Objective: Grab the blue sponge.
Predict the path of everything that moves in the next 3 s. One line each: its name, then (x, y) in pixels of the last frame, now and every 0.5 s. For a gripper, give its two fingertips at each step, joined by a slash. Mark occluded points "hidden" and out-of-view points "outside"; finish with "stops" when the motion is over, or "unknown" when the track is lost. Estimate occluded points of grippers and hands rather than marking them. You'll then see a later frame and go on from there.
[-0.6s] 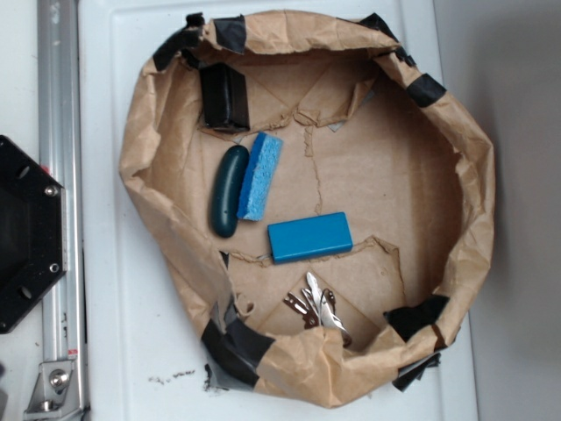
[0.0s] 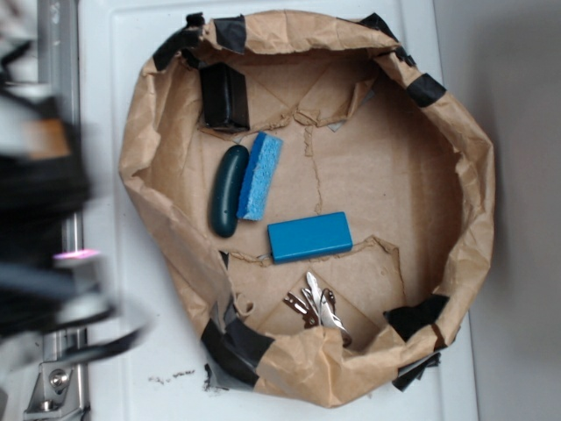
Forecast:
blue rectangular block: (309, 238) (309, 238) (309, 238) (303, 236) (290, 238) (276, 241) (268, 242)
dark green cucumber: (228, 190) (228, 190) (228, 190) (221, 189) (216, 188) (212, 187) (210, 186)
black robot gripper: outside (230, 160)/(296, 168) (244, 160)/(298, 172) (255, 164)/(305, 175) (249, 167)/(299, 177) (240, 167)/(292, 177) (235, 167)/(288, 177)

